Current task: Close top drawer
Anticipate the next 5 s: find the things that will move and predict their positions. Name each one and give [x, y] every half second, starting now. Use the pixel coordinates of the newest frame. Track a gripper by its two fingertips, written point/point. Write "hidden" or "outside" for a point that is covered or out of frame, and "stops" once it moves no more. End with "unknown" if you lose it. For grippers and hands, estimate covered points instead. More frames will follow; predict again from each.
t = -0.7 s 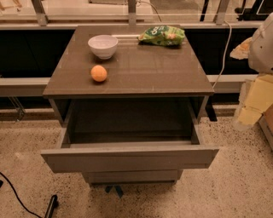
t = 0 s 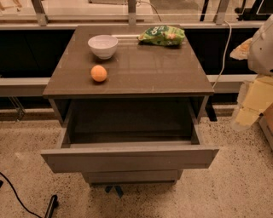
gray wooden drawer: [130, 134] [130, 134] [130, 134] [130, 134] [130, 134] [130, 134] [130, 134] [130, 134] [130, 134] [130, 132] [130, 125]
robot gripper: [231, 55]/[237, 129] [211, 74]/[211, 145] [192, 92]/[185, 162] [176, 110]/[166, 174] [170, 126]/[160, 178] [162, 142]/[158, 165] [160, 156]/[160, 159] [157, 163]/[157, 166] [153, 167]/[153, 170] [150, 168]/[150, 171] [148, 162]/[148, 165]

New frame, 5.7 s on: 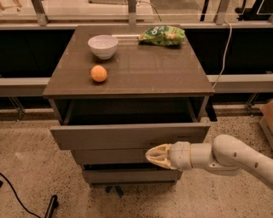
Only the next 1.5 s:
gray wooden drawer: [130, 115] [130, 113] [130, 110] [130, 107]
robot gripper: [146, 154]/[146, 157] [135, 137]/[135, 140] [128, 130]/[128, 133] [122, 129]/[122, 131]

